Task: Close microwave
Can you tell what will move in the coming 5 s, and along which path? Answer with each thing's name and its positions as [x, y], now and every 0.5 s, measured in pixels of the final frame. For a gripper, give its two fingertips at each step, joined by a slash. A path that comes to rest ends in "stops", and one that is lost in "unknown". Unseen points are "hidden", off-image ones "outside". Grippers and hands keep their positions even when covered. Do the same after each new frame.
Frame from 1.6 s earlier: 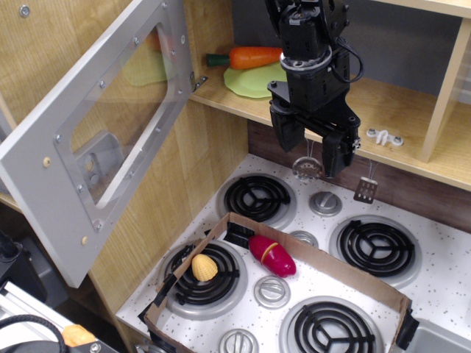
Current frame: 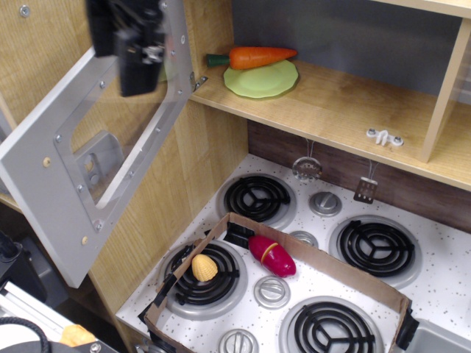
gray microwave door: [105, 126] [105, 126] [105, 126] [105, 126] [136, 130] [204, 134] [280, 107] [314, 75] [317, 72] stops
black robot gripper: [107, 54]/[138, 93] [36, 51]/[50, 92] [24, 72]/[31, 110] [11, 93]/[11, 127] [70, 103]/[61, 134] [167, 106]/[167, 134] [239, 87]/[251, 110] [276, 69]/[290, 87] [284, 60]/[297, 76] [289, 56]/[302, 72] [288, 55]/[301, 71]

